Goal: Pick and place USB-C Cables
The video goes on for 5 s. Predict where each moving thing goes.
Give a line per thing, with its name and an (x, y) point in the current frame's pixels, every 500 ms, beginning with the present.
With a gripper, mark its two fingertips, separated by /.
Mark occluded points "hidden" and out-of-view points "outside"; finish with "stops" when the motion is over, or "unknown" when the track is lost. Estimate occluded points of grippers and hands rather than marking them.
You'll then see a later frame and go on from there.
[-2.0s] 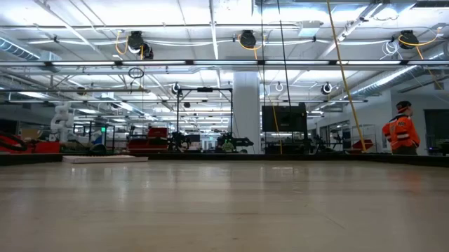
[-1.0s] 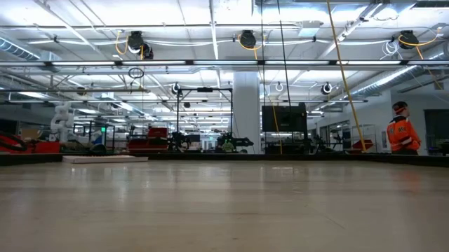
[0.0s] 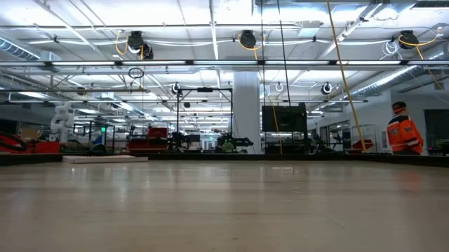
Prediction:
robot's left gripper: outside outside outside outside (191, 19)/(189, 16) (179, 35)/(178, 33) (179, 57)/(181, 55) (176, 65)/(175, 64) (159, 75)/(158, 75) (137, 75)/(136, 74) (130, 74)/(129, 73)
robot's right gripper: outside outside outside outside (352, 20)/(352, 20) (359, 65)/(359, 65) (363, 72)/(363, 72) (355, 80)/(355, 80) (352, 77)/(352, 77) (350, 71)/(350, 71) (355, 60)/(355, 60)

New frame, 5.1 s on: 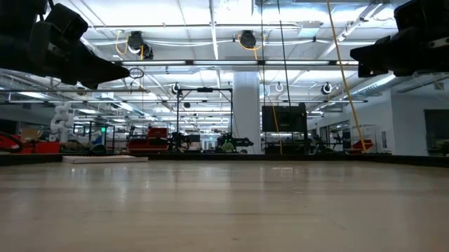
robot's left gripper: (129, 73)/(129, 73) (130, 71)/(129, 70) (131, 66)/(130, 65) (131, 64)/(130, 63) (129, 67)/(128, 66) (124, 67)/(122, 66) (119, 37)/(117, 35) (108, 36)/(106, 35) (100, 30)/(98, 29) (105, 55)/(103, 54) (105, 56)/(103, 55)
robot's right gripper: (357, 58)/(357, 58) (366, 49)/(366, 49) (355, 64)/(355, 64) (346, 68)/(346, 68) stops

